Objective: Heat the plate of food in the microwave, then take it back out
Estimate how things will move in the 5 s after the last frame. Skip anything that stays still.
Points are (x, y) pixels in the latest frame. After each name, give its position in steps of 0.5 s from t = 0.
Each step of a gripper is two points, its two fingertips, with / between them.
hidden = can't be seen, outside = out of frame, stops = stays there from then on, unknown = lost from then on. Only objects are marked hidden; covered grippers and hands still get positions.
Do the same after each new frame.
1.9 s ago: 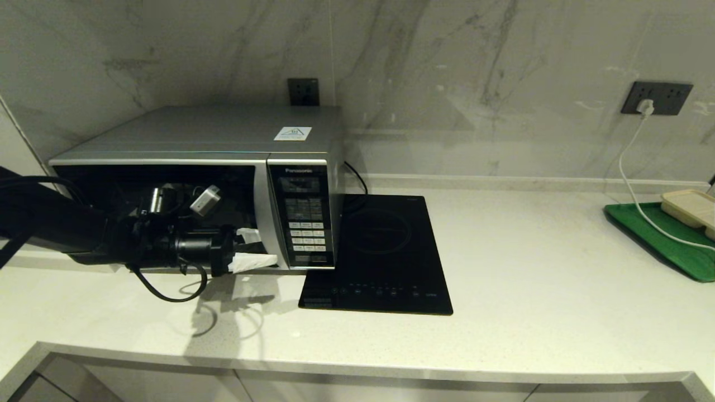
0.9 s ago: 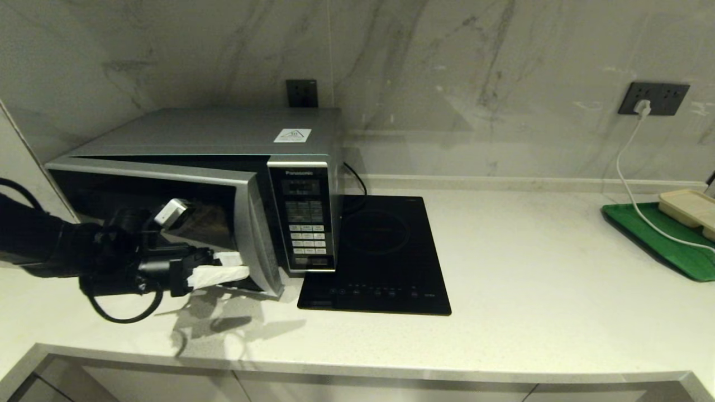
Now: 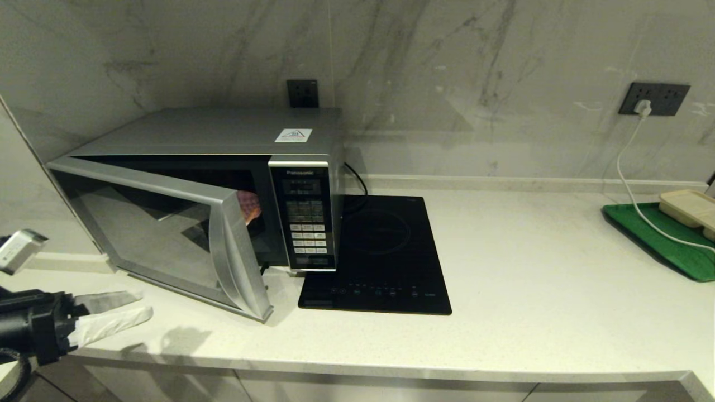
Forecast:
silver microwave door: (161, 234) (161, 234) (161, 234) (161, 234) (161, 234) (156, 239) (126, 261) (69, 281) (15, 276) (21, 280) (24, 283)
robot's left gripper: (147, 294)/(155, 310) (46, 282)/(73, 280) (76, 152)/(78, 152) (158, 124)/(159, 124) (196, 156)/(198, 156) (208, 172)/(210, 172) (160, 203)/(162, 203) (65, 209)/(67, 209) (2, 234)/(5, 233) (88, 217)/(90, 216) (53, 265)/(56, 264)

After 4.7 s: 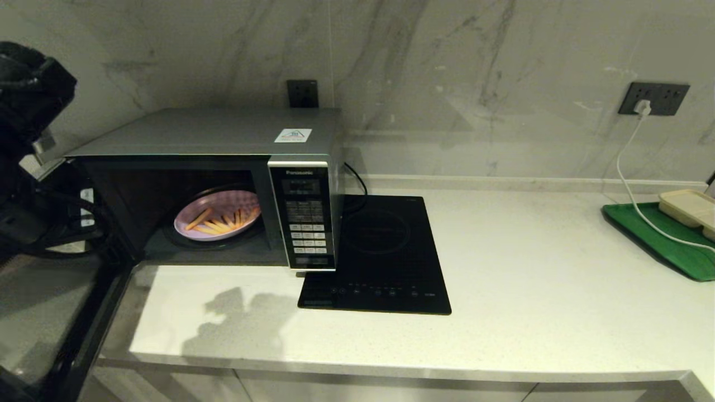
silver microwave door: (27, 285) (22, 282) (18, 279) (13, 277) stops
robot's left gripper: (82, 243)/(84, 243) (34, 269)/(37, 268) (18, 269)/(21, 268) outside outside (65, 255)/(67, 254) (204, 223)/(206, 222) (183, 235)/(187, 227) (182, 241)/(197, 210) (184, 258)/(203, 218) (184, 268)/(205, 226)

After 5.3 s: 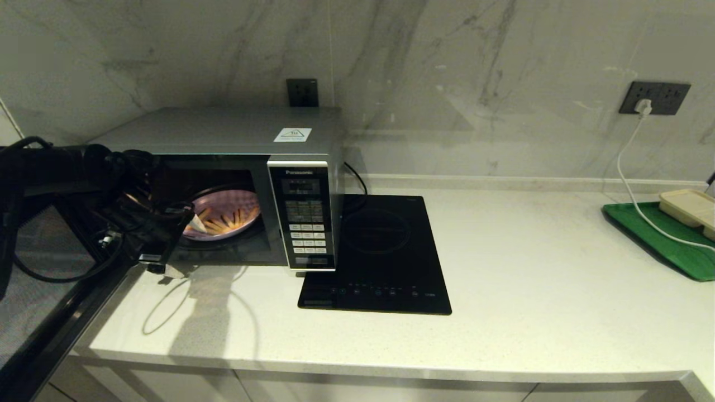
robot's left gripper: (186, 271)/(207, 228) (186, 275)/(208, 232) (185, 278)/(207, 234) (184, 275)/(206, 231) (189, 272)/(207, 238) (199, 255)/(199, 254) (201, 254)/(201, 253) (201, 242)/(201, 241) (201, 234)/(201, 232) (195, 242)/(196, 240) (191, 248)/(191, 247)

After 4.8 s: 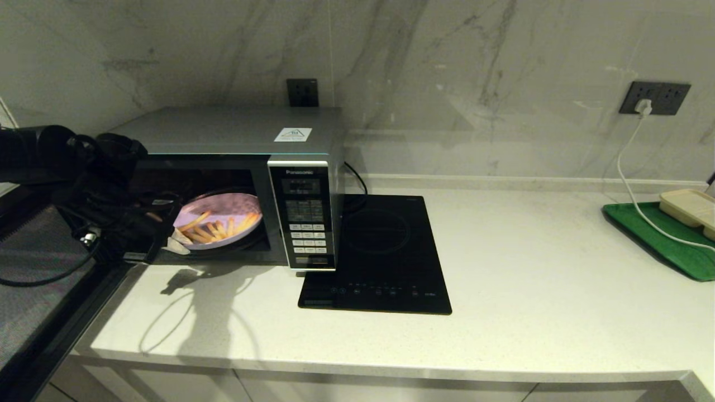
purple plate of fries: (216, 221) (209, 234) (207, 257) (235, 291) (300, 303) (367, 304) (394, 295) (381, 276) (388, 279) (395, 285) (393, 288)
robot's left gripper: (192, 245)/(193, 244) (184, 258)/(185, 257) (164, 294)/(165, 292) (186, 333)/(187, 331) (241, 344)/(243, 342) (305, 320)/(306, 318) (351, 313)/(352, 312) (337, 293)/(338, 292) (344, 298)/(345, 297) (353, 299)/(354, 298) (352, 302)/(353, 301)

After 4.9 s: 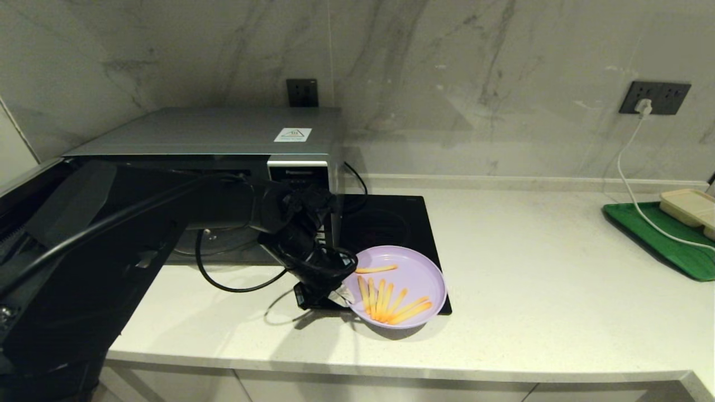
robot's left gripper: (352, 302)/(353, 301) (352, 305)/(353, 304) (350, 311)/(351, 311) (350, 312)/(351, 311) (336, 319)/(364, 301) (314, 313)/(353, 288) (263, 294)/(264, 293) (90, 230)/(92, 229) outside outside outside

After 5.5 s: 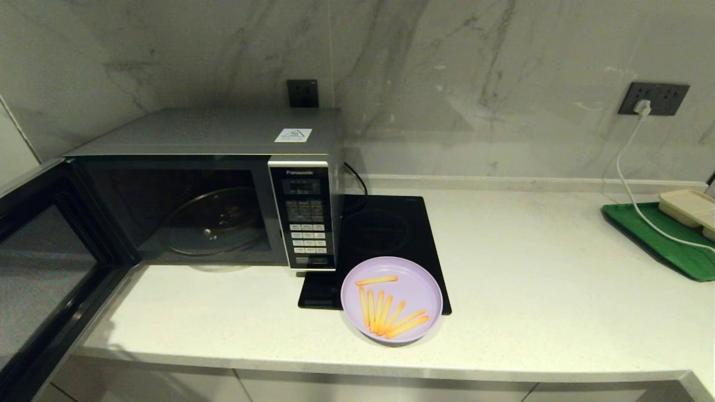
silver microwave door: (9, 274) (44, 284) (95, 267) (154, 236) (173, 225) (173, 225) (176, 220) stops
robot's left gripper: outside outside (116, 232)/(118, 231) (156, 228)/(158, 226) (203, 233)/(204, 232) (239, 213)/(240, 212) (261, 202)/(262, 201) (270, 200)/(271, 199) (259, 197)/(260, 196) (219, 198)/(221, 197) (19, 238)/(22, 237)

